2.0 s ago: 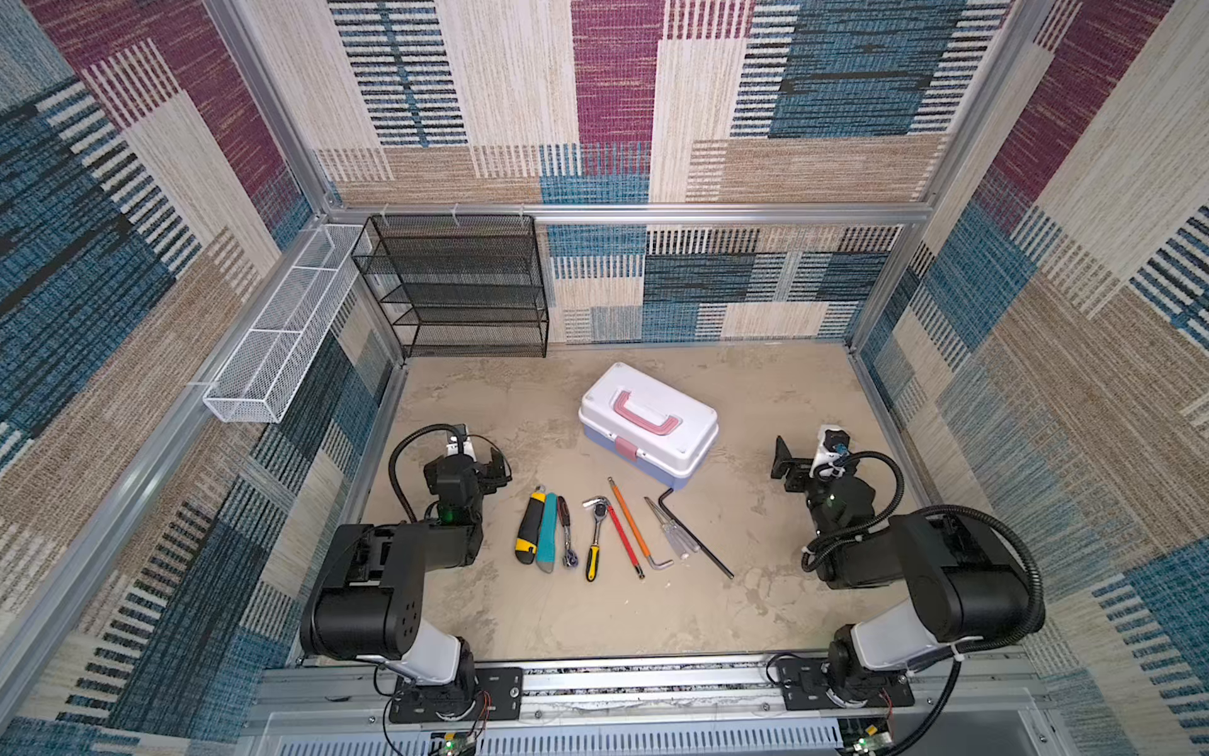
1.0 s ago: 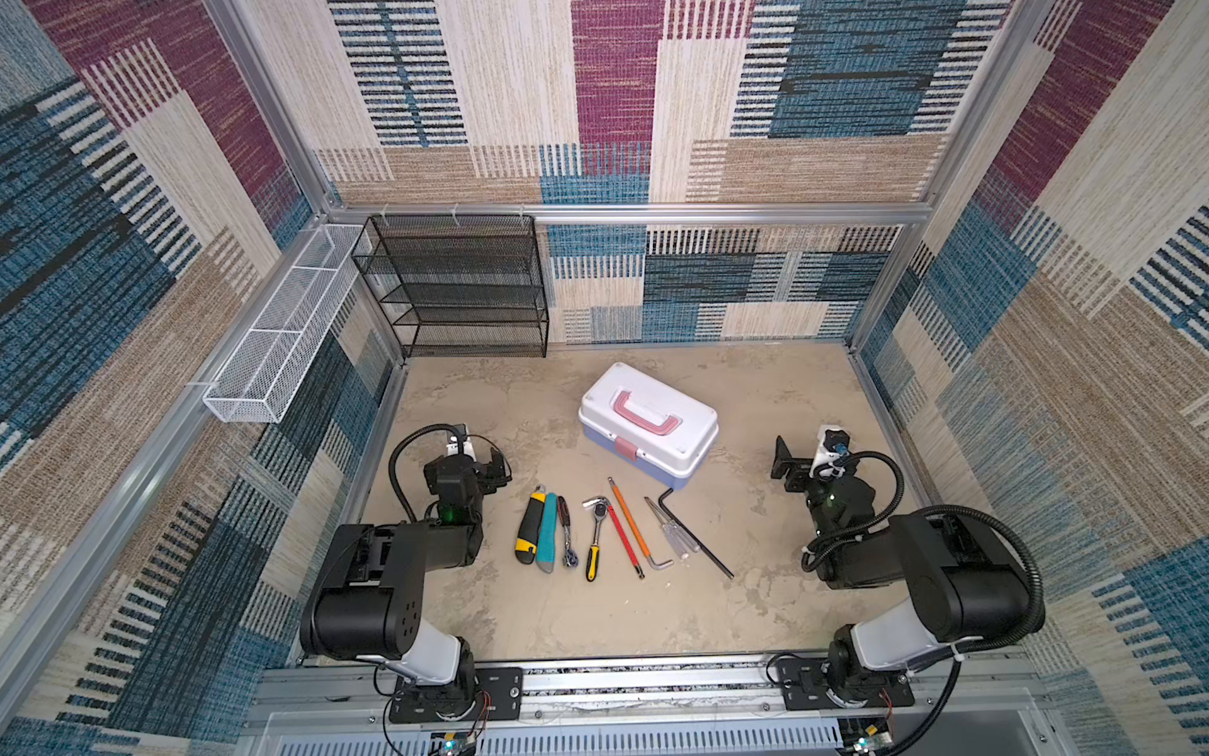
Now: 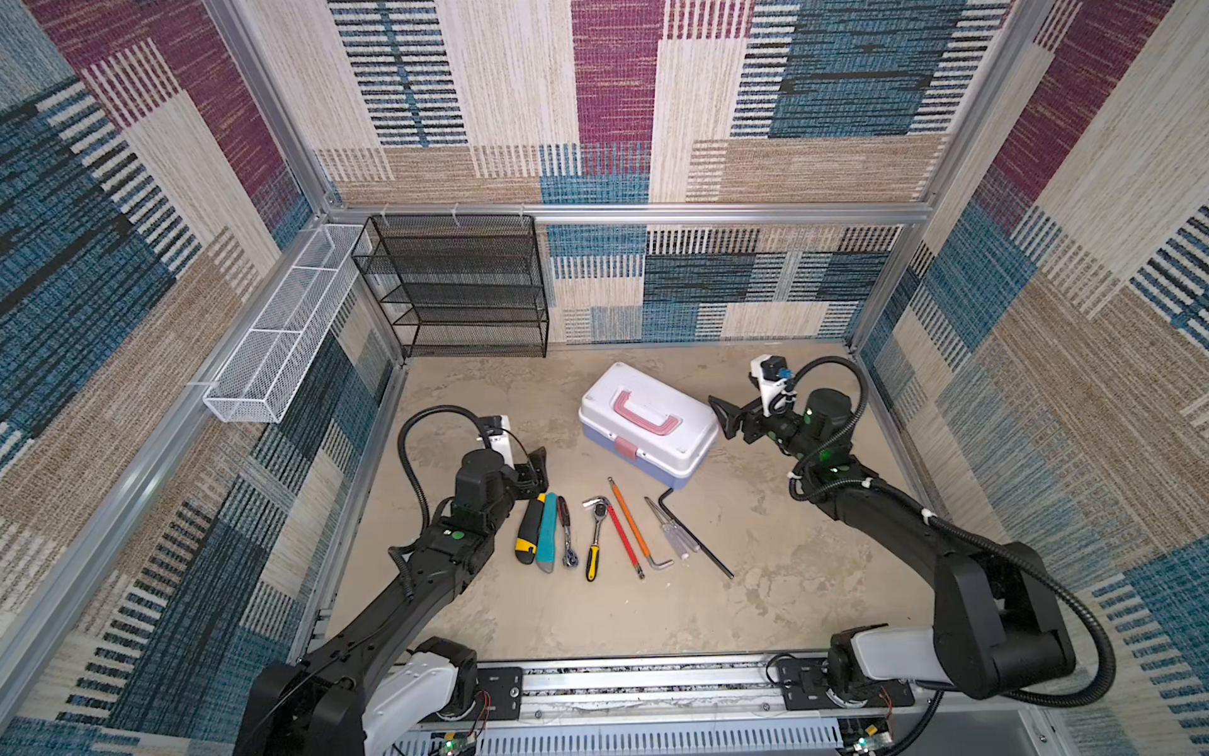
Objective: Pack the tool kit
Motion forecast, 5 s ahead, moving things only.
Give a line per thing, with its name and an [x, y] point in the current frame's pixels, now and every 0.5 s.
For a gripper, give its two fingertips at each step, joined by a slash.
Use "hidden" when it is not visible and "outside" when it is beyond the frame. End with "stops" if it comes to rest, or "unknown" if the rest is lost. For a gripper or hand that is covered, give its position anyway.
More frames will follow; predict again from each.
white and blue toolbox with pink handle: [648, 425] [648, 425] [649, 426] [651, 427] [664, 425] [683, 422] [705, 427] stops
robot's left gripper: [505, 453]/[541, 450] [574, 485]/[606, 489] [602, 486]/[627, 489] [615, 473]/[635, 473] [623, 460]/[642, 460] [643, 441]/[662, 441] [656, 451]/[674, 452] [649, 461]/[670, 460] [648, 462]/[673, 457] [657, 455]/[683, 448] [667, 448]/[691, 440]
robot's right gripper: [711, 397]/[750, 376] [655, 399]/[684, 368] [648, 399]/[670, 368] [646, 411]/[664, 380] [658, 411]/[675, 387] [682, 403]/[707, 387] [704, 415]/[737, 407] [708, 418]/[745, 413] [710, 420]/[742, 415] [717, 416]/[747, 412] [717, 414]/[744, 411]

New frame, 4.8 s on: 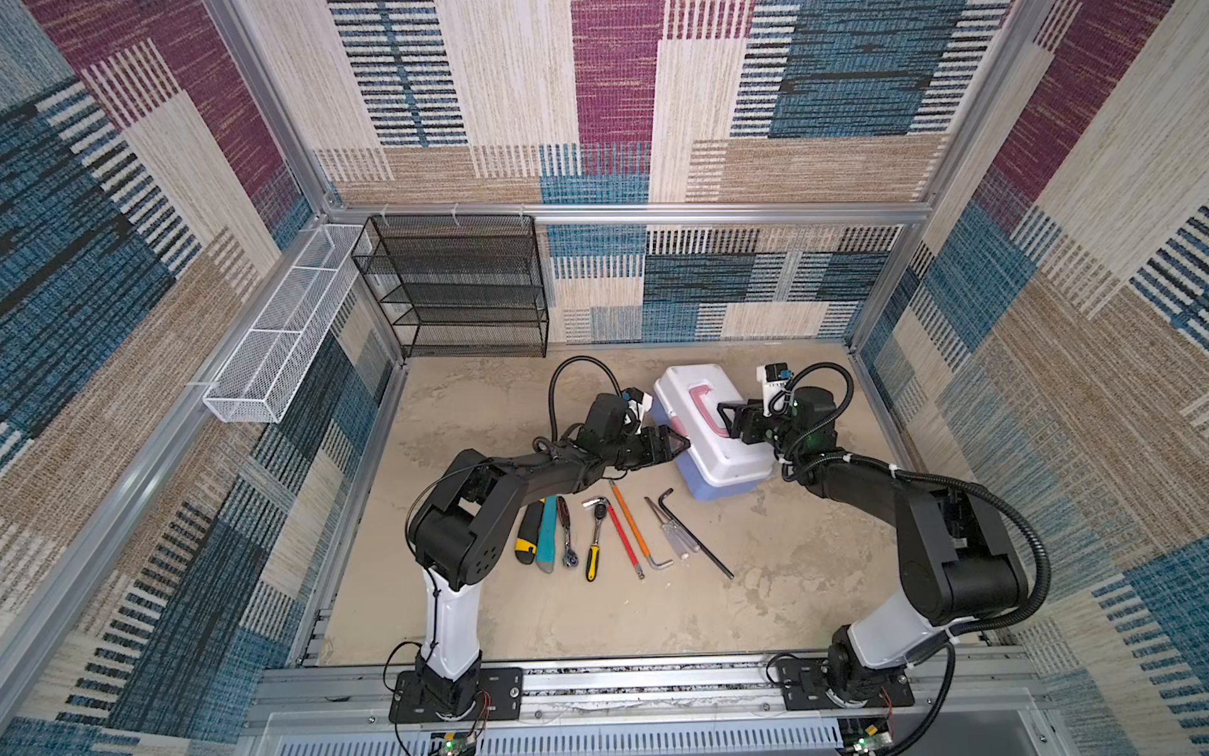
white and blue toolbox with pink handle: [712, 433] [712, 433] [714, 430] [717, 427] [717, 425] [707, 432] [696, 439] [689, 443] [685, 444] [683, 443] [691, 435]
robot's left gripper: [664, 451]/[688, 443] [670, 444]/[692, 433] [676, 438]/[694, 425] [682, 429]/[692, 413] [682, 426]/[688, 408] [692, 410]/[693, 396] [685, 407]/[686, 392] [676, 403]/[681, 388] [652, 397]/[662, 383] [642, 436]/[658, 424] [655, 441]/[671, 430]
robot's right gripper: [718, 413]/[746, 410] [720, 414]/[745, 413] [724, 413]/[748, 413] [728, 408]/[752, 411] [730, 408]/[754, 412] [724, 427]/[747, 433] [721, 429]/[743, 436] [717, 440]/[738, 447] [716, 445]/[737, 452] [714, 443]/[735, 451] [713, 429]/[732, 438]

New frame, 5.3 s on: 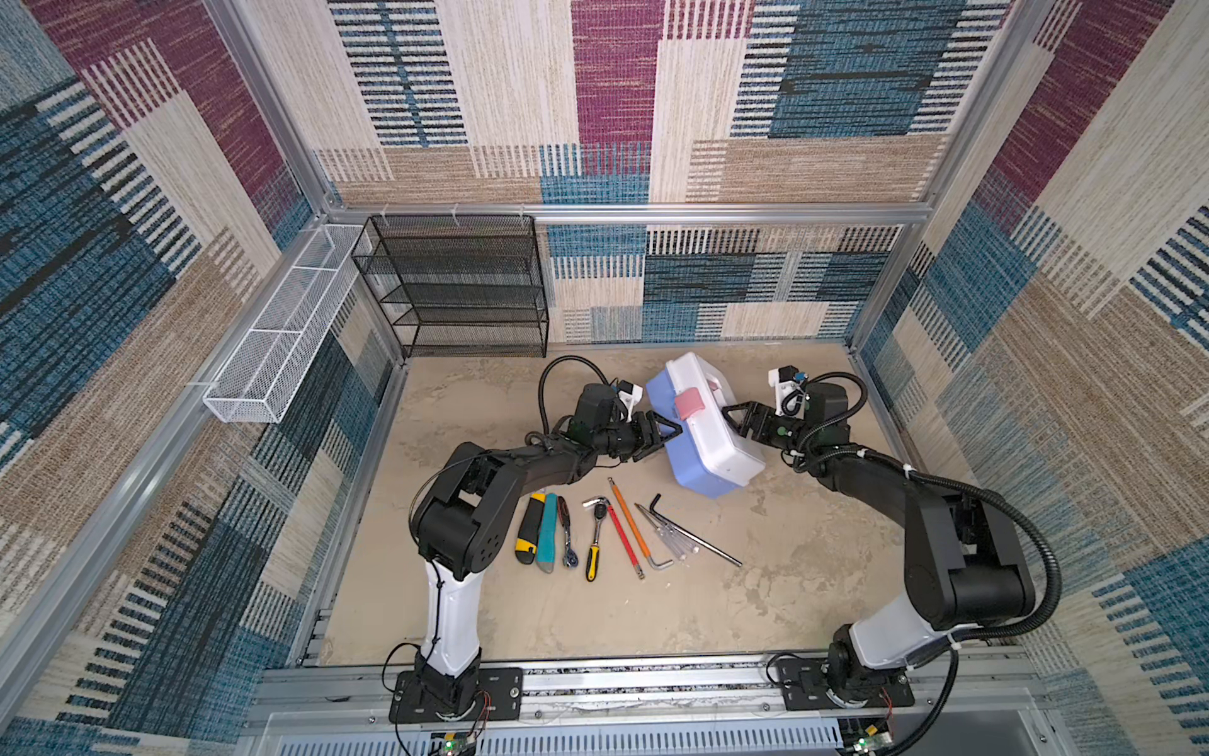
white and blue toolbox with pink handle: [705, 425] [710, 431] [705, 435] [704, 435] [702, 435] [697, 435] [691, 438] [688, 434] [683, 426] [665, 422] [657, 415]
robot's left gripper: [668, 442]/[683, 431] [665, 459]/[678, 448] [647, 464]/[662, 453] [635, 471]/[652, 460] [638, 468]/[654, 457] [650, 454]/[666, 444] [664, 438]/[675, 429] [672, 423]/[679, 415] [684, 404]/[687, 399] [689, 399]/[691, 396] [687, 393]/[690, 392]

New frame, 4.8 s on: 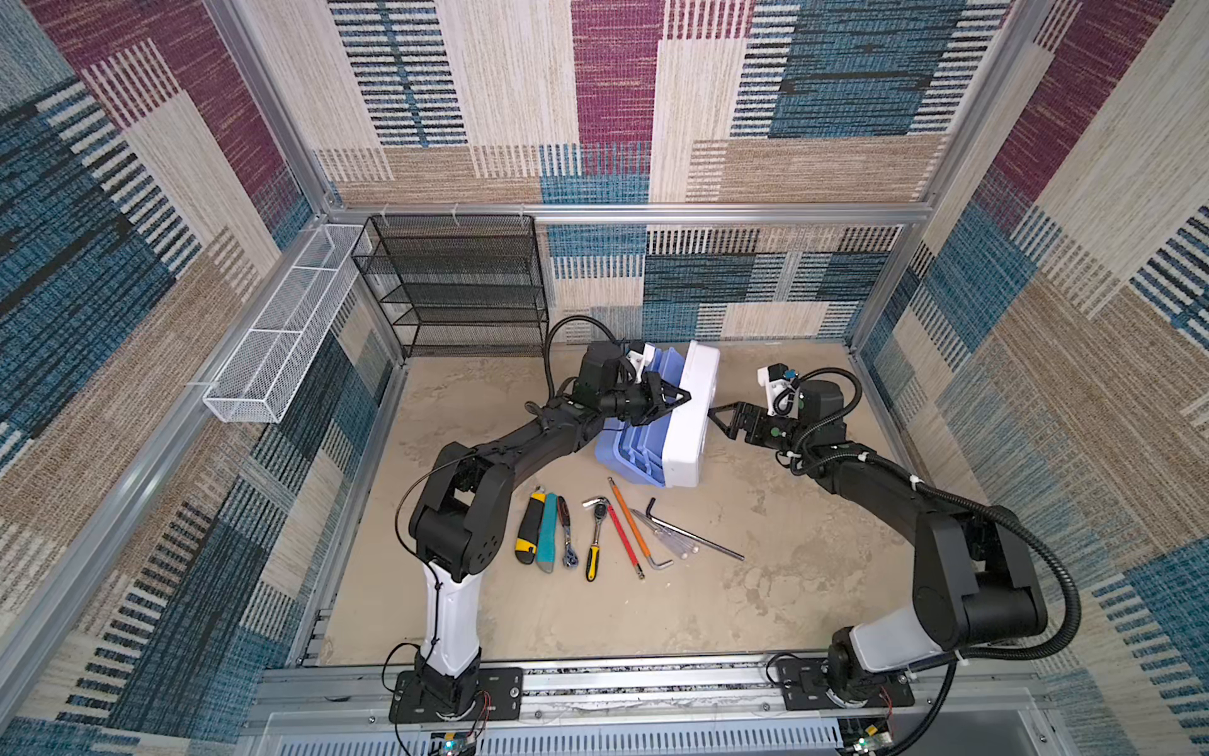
white and blue toolbox with pink handle: [659, 416] [654, 414] [654, 414] [655, 417] [660, 421] [664, 430] [663, 436] [665, 437] [666, 438] [674, 436] [680, 433]
robot's left gripper: [688, 397]/[690, 395] [684, 389]/[686, 388] [686, 390]/[689, 388] [698, 399]/[701, 398] [692, 407]/[714, 404] [674, 391]/[707, 389] [637, 423]/[664, 419] [656, 433]/[678, 430] [674, 430]/[694, 427] [688, 427]/[708, 423] [697, 429]/[719, 424]
robot's right gripper: [711, 412]/[737, 419] [717, 416]/[745, 423] [733, 428]/[761, 437] [742, 434]/[770, 445] [746, 437]/[773, 448] [745, 438]/[772, 450] [743, 440]/[764, 451] [743, 431]/[754, 439] [737, 428]/[745, 434] [736, 414]/[742, 419] [738, 399]/[747, 406]

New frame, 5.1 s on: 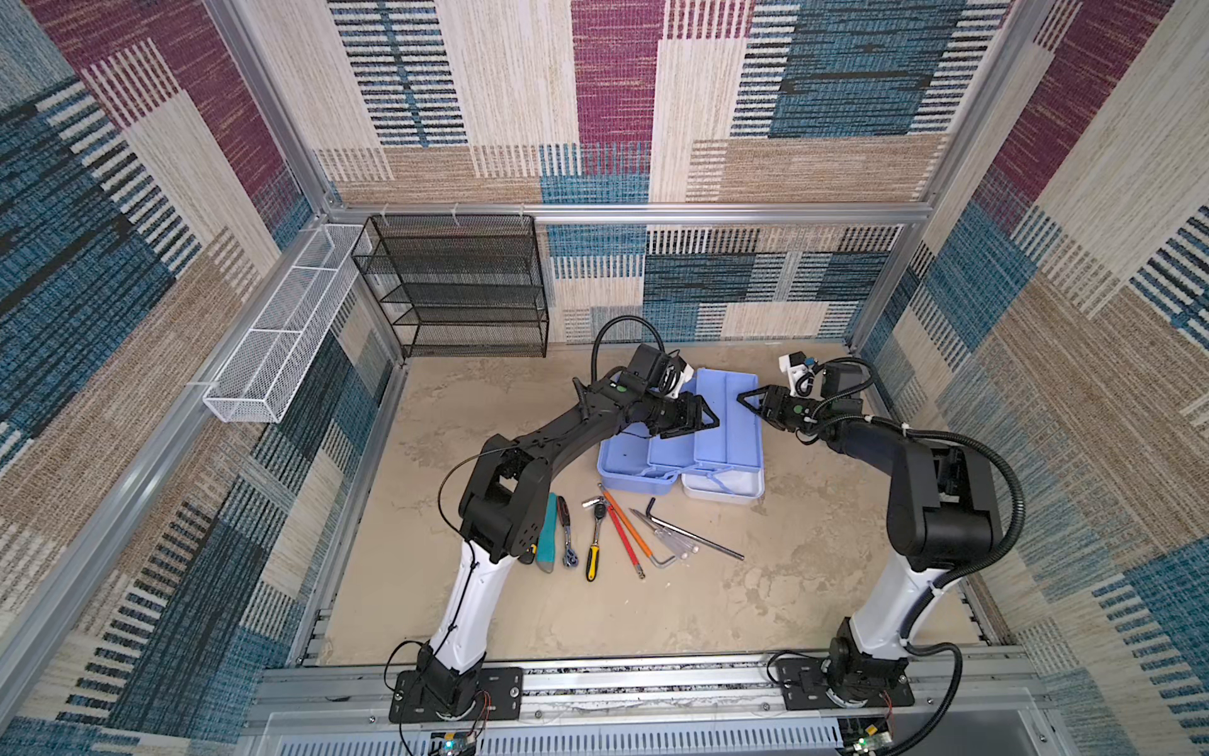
robot's left gripper: [698, 429]/[719, 423] [677, 420]/[711, 415] [636, 438]/[676, 440] [597, 477]/[640, 482] [567, 498]/[612, 501] [551, 511]/[596, 510] stops
robot's right gripper: [739, 396]/[749, 404] [747, 389]/[771, 399] [747, 407]/[776, 409] [701, 480]/[729, 472] [656, 548]/[682, 535] [660, 554]/[676, 545] [663, 551]/[682, 542] [665, 555]/[680, 546] [660, 551]/[669, 544] [658, 550]/[665, 545] [654, 535]/[661, 530]

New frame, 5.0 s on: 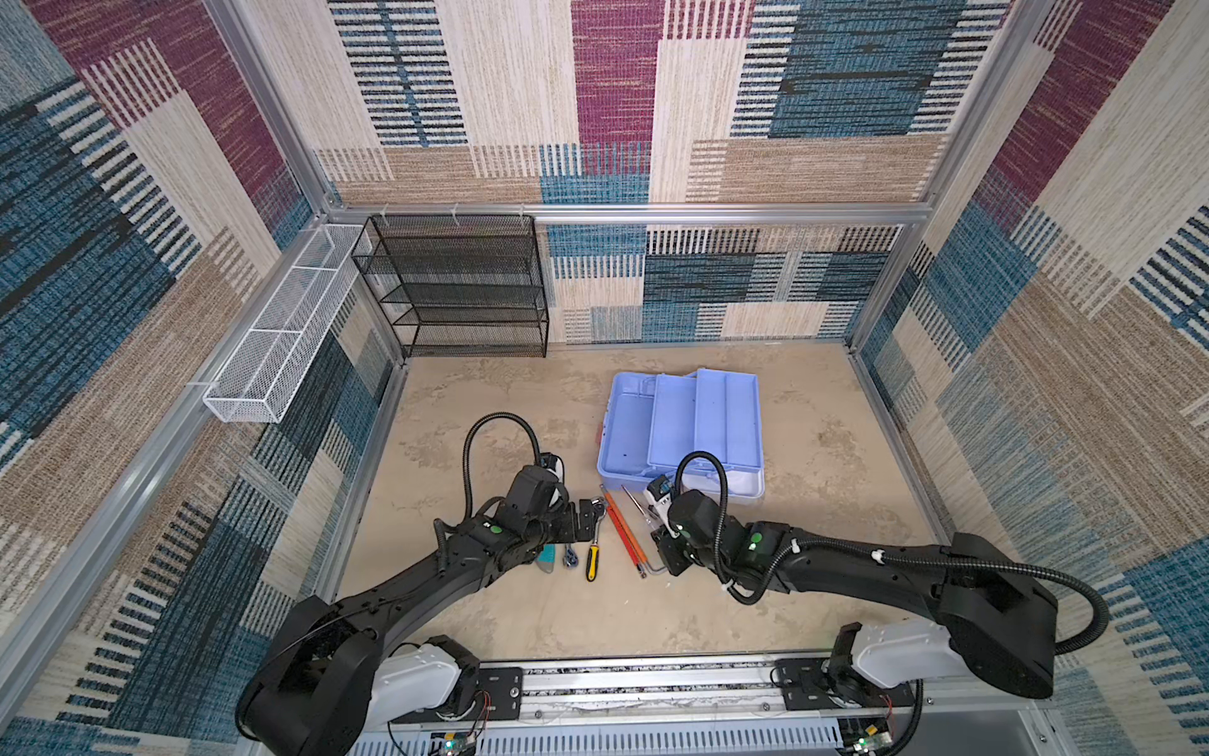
clear-handled screwdriver: [648, 520] [642, 512] [638, 497] [689, 440] [735, 427] [737, 423] [737, 435] stops
robot's right gripper: [654, 535]/[661, 530] [649, 528]/[655, 523] [644, 512]/[650, 507] [692, 462]/[699, 460] [735, 447]/[742, 448] [735, 442]/[744, 443] [730, 437]/[746, 440] [711, 460]/[732, 456] [668, 524]/[686, 508] [654, 547]/[665, 526] [665, 561]/[673, 540]

